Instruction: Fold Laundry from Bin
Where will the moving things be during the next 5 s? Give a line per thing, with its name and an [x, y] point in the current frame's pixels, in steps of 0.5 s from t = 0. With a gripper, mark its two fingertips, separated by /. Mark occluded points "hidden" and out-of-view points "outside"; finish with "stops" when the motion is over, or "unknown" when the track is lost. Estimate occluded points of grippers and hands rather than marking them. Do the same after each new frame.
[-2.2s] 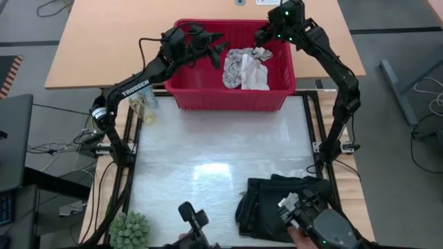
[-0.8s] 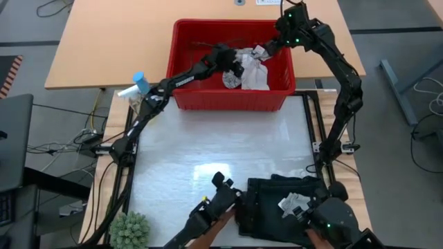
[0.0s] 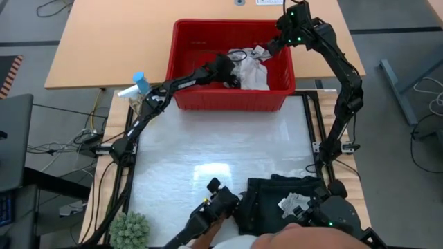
white leaf-patterned garment: [245, 66] [235, 57] [225, 47] [209, 58] [196, 91] [191, 117] [188, 111] [167, 109] [225, 118] [220, 144] [209, 156]
robot's left gripper: [231, 72]/[235, 76] [231, 63]/[231, 63] [221, 10]/[221, 10] [195, 30]/[195, 30] [176, 69]/[176, 69] [181, 89]/[181, 89] [171, 89]/[171, 89] [145, 68]/[145, 68] [214, 107]/[214, 107] [209, 136]/[209, 136] [195, 137]/[195, 137]
robot's right gripper: [271, 41]/[279, 36] [271, 34]/[278, 29] [271, 24]/[279, 18] [256, 26]/[262, 18] [258, 91]/[256, 81] [257, 113]/[255, 102] [237, 131]/[233, 120] [219, 112]/[218, 104] [251, 94]/[253, 84] [263, 114]/[264, 106] [257, 140]/[255, 132]

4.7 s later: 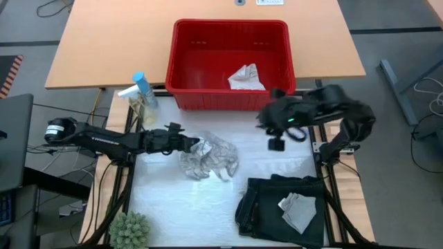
white leaf-patterned garment: [209, 156] [209, 156] [209, 155] [208, 155] [208, 155] [208, 155] [206, 154] [215, 135] [213, 137] [211, 147] [212, 160]
robot's left gripper: [200, 139]/[200, 139] [196, 136]/[196, 136] [196, 136]/[196, 136] [195, 139]/[198, 141] [195, 140]/[198, 141] [194, 140]/[198, 141] [199, 137]/[200, 139] [203, 128]/[205, 134] [209, 138]/[212, 145] [203, 98]/[206, 108] [218, 128]/[214, 135]
robot's right gripper: [257, 128]/[257, 120] [283, 115]/[283, 107] [273, 118]/[275, 111] [247, 145]/[247, 133] [233, 159]/[229, 148] [229, 155]/[227, 146] [226, 136]/[226, 136] [225, 95]/[225, 94] [226, 94]/[226, 93] [226, 123]/[226, 122] [222, 149]/[222, 149]

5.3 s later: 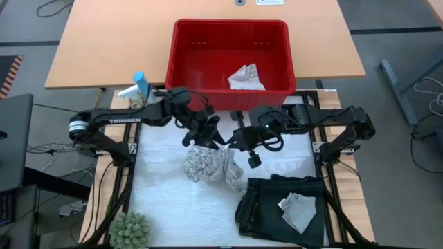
white leaf-patterned garment: [214, 166] [211, 161] [208, 156] [204, 152] [195, 151] [192, 150] [191, 148] [199, 142] [207, 138] [214, 153] [217, 161]
robot's left gripper: [224, 143]/[218, 147] [225, 153]/[219, 157] [223, 143]/[223, 143] [201, 130]/[201, 130] [177, 127]/[177, 127] [179, 125]/[179, 125] [180, 122]/[180, 122] [183, 118]/[183, 118] [183, 119]/[183, 119] [155, 133]/[155, 133] [180, 127]/[180, 127]
robot's right gripper: [222, 149]/[222, 149] [221, 147]/[221, 146] [222, 138]/[221, 133] [236, 127]/[236, 115] [213, 149]/[210, 138] [203, 158]/[199, 148] [198, 154]/[197, 154] [223, 119]/[223, 118] [241, 104]/[241, 103] [259, 143]/[259, 143] [251, 114]/[251, 114]

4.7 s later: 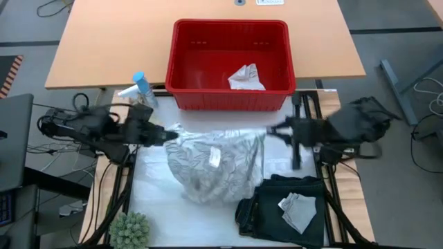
white leaf-patterned garment: [217, 163] [214, 162] [204, 163] [208, 161] [209, 160] [209, 160] [209, 160] [210, 160] [211, 159] [213, 156] [217, 151]
robot's left gripper: [178, 134]/[178, 134] [174, 131]/[174, 131] [161, 141]/[163, 142] [154, 139]/[158, 144] [179, 148]/[181, 153] [175, 148]/[176, 155] [176, 155]/[177, 158] [178, 148]/[178, 148] [180, 149]/[180, 149] [183, 152]/[183, 153] [188, 163]/[188, 163]
robot's right gripper: [258, 130]/[258, 129] [234, 120]/[234, 119] [221, 116]/[220, 115] [219, 107]/[219, 105] [233, 127]/[231, 119] [245, 173]/[241, 164] [231, 200]/[226, 192] [210, 207]/[205, 200] [203, 209]/[200, 202] [205, 201]/[205, 201] [232, 173]/[232, 172]

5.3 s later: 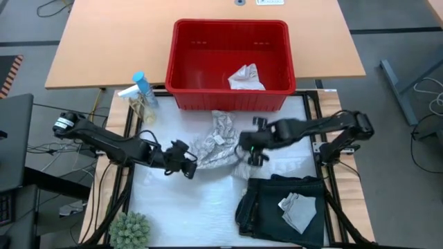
white leaf-patterned garment: [219, 146] [217, 132] [215, 129] [213, 167] [212, 173] [207, 179] [204, 182] [204, 182] [204, 182] [209, 175] [213, 162]
robot's left gripper: [197, 164]/[197, 164] [182, 109]/[182, 109] [170, 137]/[170, 137] [175, 199]/[175, 200] [176, 212]/[176, 212] [176, 200]/[176, 200] [177, 195]/[179, 204] [191, 156]/[194, 164] [190, 150]/[192, 157] [190, 143]/[194, 150] [177, 129]/[183, 133]
robot's right gripper: [247, 143]/[247, 142] [260, 97]/[260, 96] [259, 135]/[259, 135] [249, 196]/[249, 194] [256, 190]/[255, 180] [243, 169]/[246, 159] [239, 172]/[240, 163] [240, 160]/[240, 152] [241, 163]/[241, 157] [248, 147]/[248, 147] [250, 119]/[250, 119]

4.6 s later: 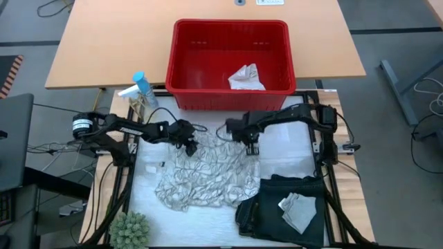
white leaf-patterned garment: [211, 172] [213, 158] [218, 149] stops
red plastic bin: [230, 64] [231, 63] [230, 63] [230, 63] [230, 62] [230, 57] [229, 53] stops
small plain white cloth: [246, 79] [246, 76] [246, 77] [246, 77] [246, 75] [244, 68] [243, 64] stops
robot's left gripper: [190, 140]/[194, 146] [176, 129]/[183, 133] [176, 123]/[183, 128] [185, 128]/[190, 132] [189, 136]/[195, 140] [194, 142]/[199, 145] [185, 141]/[191, 144] [178, 149]/[183, 149] [185, 135]/[185, 135] [193, 124]/[193, 124] [173, 129]/[173, 129]
robot's right gripper: [251, 139]/[251, 139] [249, 119]/[249, 118] [258, 111]/[258, 110] [255, 120]/[256, 117] [251, 115]/[252, 107] [241, 91]/[243, 84] [247, 102]/[247, 95] [256, 120]/[256, 114] [257, 125]/[258, 119] stops

